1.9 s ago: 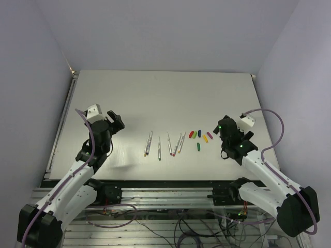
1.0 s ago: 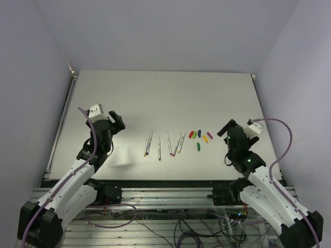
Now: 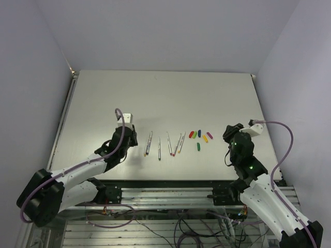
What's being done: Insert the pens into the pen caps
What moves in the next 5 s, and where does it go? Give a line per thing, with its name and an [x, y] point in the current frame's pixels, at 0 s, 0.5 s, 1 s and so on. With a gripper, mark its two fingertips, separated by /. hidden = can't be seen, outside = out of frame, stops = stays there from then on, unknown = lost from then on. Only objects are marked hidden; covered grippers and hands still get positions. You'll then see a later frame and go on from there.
robot's left gripper: [132, 133]/[136, 133] [134, 135]/[143, 136] [140, 133]/[148, 134] [141, 136]/[147, 136] [141, 139]/[147, 139] [142, 139]/[147, 140] [143, 141]/[148, 142] [141, 144]/[147, 145] [140, 145]/[145, 146] [143, 145]/[143, 145] [142, 142]/[142, 142]
robot's right gripper: [229, 126]/[231, 127] [225, 127]/[227, 128] [225, 127]/[227, 128] [223, 129]/[225, 130] [223, 129]/[225, 130] [223, 129]/[225, 130] [223, 129]/[225, 130] [223, 130]/[225, 130] [223, 131]/[225, 131] [220, 132]/[226, 134] [212, 136]/[216, 137]

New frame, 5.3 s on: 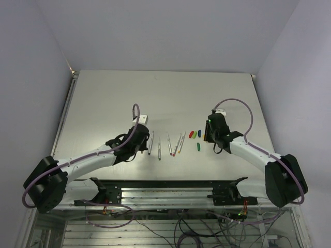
white pen with yellow end: [145, 142] [154, 142] [159, 142] [160, 142] [160, 142] [166, 140] [172, 137] [178, 135] [180, 134] stops
yellow pen cap: [205, 138] hidden hidden hidden hidden hidden [196, 117] [192, 114] [190, 114] stops
robot's left gripper: [145, 141]/[145, 141] [155, 142]/[155, 142] [160, 142]/[160, 142] [160, 143]/[160, 143] [159, 143]/[159, 143] [160, 143]/[160, 143] [171, 137]/[171, 137] [179, 136]/[179, 136] [180, 135]/[180, 135] stops
robot's right gripper: [206, 135]/[211, 136] [203, 137]/[208, 137] [202, 136]/[207, 136] [202, 138]/[207, 138] [203, 137]/[205, 138] [203, 129]/[205, 129] [198, 123]/[199, 123] [192, 113]/[193, 113] [189, 113]/[189, 112] stops

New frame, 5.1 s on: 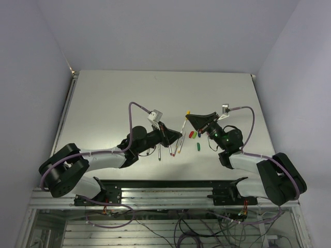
white pen with yellow end: [181, 132] [180, 132] [176, 131] [172, 129] [169, 128] [164, 128] [156, 120] [147, 111] [139, 101] stops
yellow pen cap: [187, 115] [185, 118] [176, 118] [173, 116] [171, 116] [166, 116] [157, 109] [148, 101] [138, 92] hidden hidden
robot's left gripper: [181, 134]/[181, 134] [181, 134]/[181, 134] [177, 130]/[177, 130] [171, 127]/[171, 127] [169, 127]/[169, 127] [164, 128]/[164, 128] [145, 113]/[145, 113] [138, 104]/[138, 104] [139, 103]/[139, 103] [136, 103]/[141, 102] [130, 102]/[141, 100]
robot's right gripper: [187, 115]/[188, 115] [184, 118]/[185, 118] [175, 119]/[176, 118] [172, 118]/[173, 117] [170, 117]/[171, 117] [168, 115]/[174, 112] [175, 112]/[187, 110] [192, 111]/[202, 112] [194, 114]/[204, 115] [194, 117]/[204, 119] [193, 117]/[206, 119]

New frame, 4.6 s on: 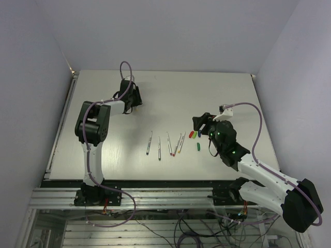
robot's left gripper: [136, 103]/[141, 102] [128, 102]/[139, 100] [134, 125]/[145, 125] [143, 132]/[153, 134] [146, 138]/[155, 140] [144, 141]/[151, 142] [145, 142]/[148, 143] [148, 142]/[148, 142] [150, 136]/[150, 136] [150, 141]/[150, 141] [151, 141]/[151, 141]
robot's right gripper: [194, 117]/[204, 119] [193, 116]/[209, 120] [197, 120]/[210, 123] [201, 127]/[211, 130] [202, 126]/[211, 129] [202, 127]/[210, 130] [201, 127]/[209, 130] [201, 128]/[207, 129] [202, 129]/[205, 130] [202, 131]/[205, 132] [199, 130]/[202, 131]

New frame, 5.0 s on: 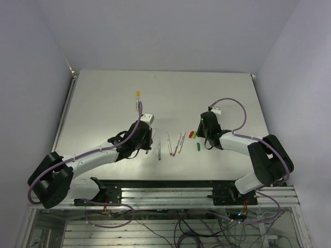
white pen with blue end: [151, 141] [151, 142] [152, 142] [152, 143] [152, 143] [152, 143] [152, 143] [156, 138] [169, 134] [178, 135] [181, 133]
robot's left gripper: [151, 141]/[151, 141] [152, 142]/[152, 142] [152, 142]/[152, 142] [152, 143]/[152, 143] [152, 143]/[152, 143] [152, 144]/[152, 144] [152, 144]/[152, 144] [155, 140]/[155, 140] [169, 135]/[169, 135] [180, 138]/[180, 138] [181, 135]/[181, 135]
robot's right gripper: [198, 129]/[202, 130] [197, 130]/[200, 131] [197, 130]/[200, 130] [198, 131]/[201, 132] [196, 132]/[201, 133] [195, 133]/[199, 133] [196, 133]/[197, 133] [198, 121]/[199, 121] [194, 116]/[195, 116] [193, 111]/[194, 111] [192, 110]/[192, 110]

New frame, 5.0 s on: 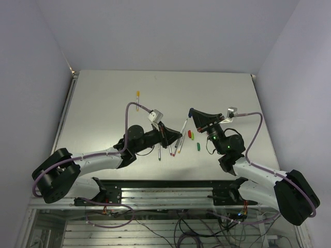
white pen with blue end: [182, 133] [182, 132] [181, 133] [180, 133] [178, 133] [174, 131] [171, 130] [166, 125] hidden hidden hidden
blue pen cap: [190, 113] [190, 113] [187, 116] [184, 119] [180, 120] [176, 119] [174, 118] [167, 113] hidden hidden hidden
robot's left gripper: [181, 135]/[181, 135] [182, 135]/[182, 135] [183, 134]/[183, 134] [181, 134]/[181, 134] [180, 133]/[180, 133] [174, 129]/[174, 129] [171, 129]/[171, 129] [167, 123]/[167, 123] [155, 109]/[155, 109] [149, 101]/[149, 101] [144, 98]/[144, 98]
robot's right gripper: [192, 110]/[192, 110] [191, 110]/[192, 110] [190, 111]/[190, 111] [186, 116]/[187, 115] [182, 119]/[182, 119] [176, 117]/[177, 116] [174, 117]/[174, 117] [170, 120]/[174, 119] [185, 117]/[190, 116] [189, 122]/[194, 122] [190, 124]/[194, 124]

